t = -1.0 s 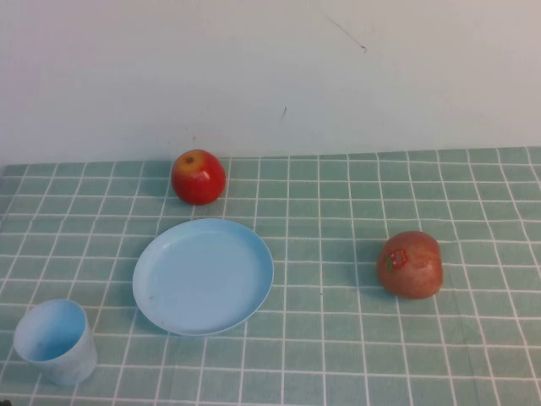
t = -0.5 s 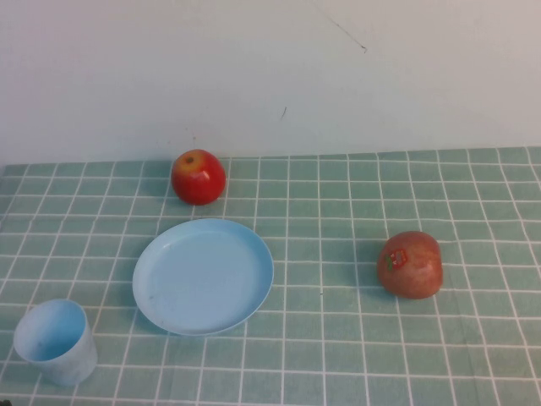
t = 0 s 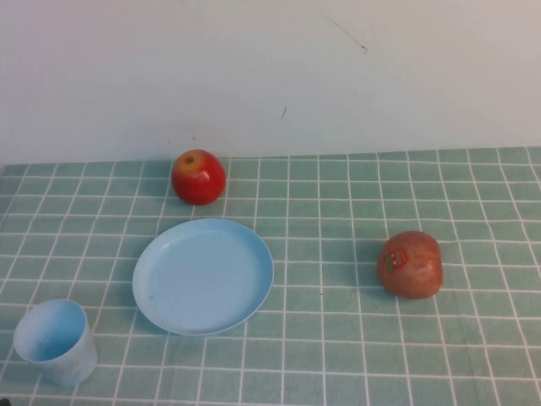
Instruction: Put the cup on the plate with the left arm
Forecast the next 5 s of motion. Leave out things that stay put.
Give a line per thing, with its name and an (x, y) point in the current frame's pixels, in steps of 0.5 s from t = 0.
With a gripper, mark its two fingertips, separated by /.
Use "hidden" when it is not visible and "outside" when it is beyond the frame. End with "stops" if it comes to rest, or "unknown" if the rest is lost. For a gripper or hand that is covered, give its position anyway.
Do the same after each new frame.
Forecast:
light blue cup: (56, 342) (56, 342) (56, 342) (56, 342) (56, 342) (56, 342) (56, 342) (56, 342) (76, 298) (133, 219) (197, 251)
robot's left gripper: outside outside outside outside outside outside (14, 315)/(49, 311) outside/(28, 314) (43, 320)/(46, 320) (111, 206)/(113, 206) (178, 243)/(180, 243)

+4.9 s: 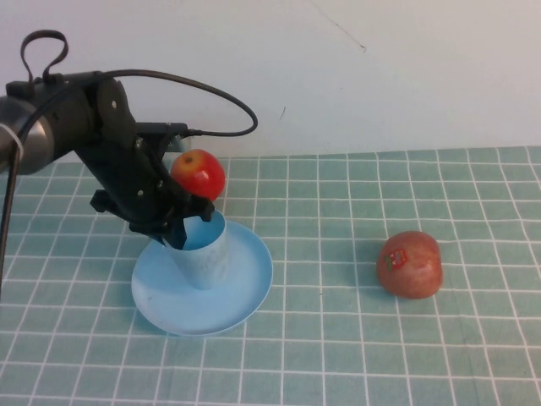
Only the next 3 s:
robot's left gripper: (177, 241)/(178, 241) (159, 219)/(187, 224) (136, 103)/(139, 104) (52, 144)/(52, 144) (86, 328)/(87, 328) (74, 314)/(75, 314) outside

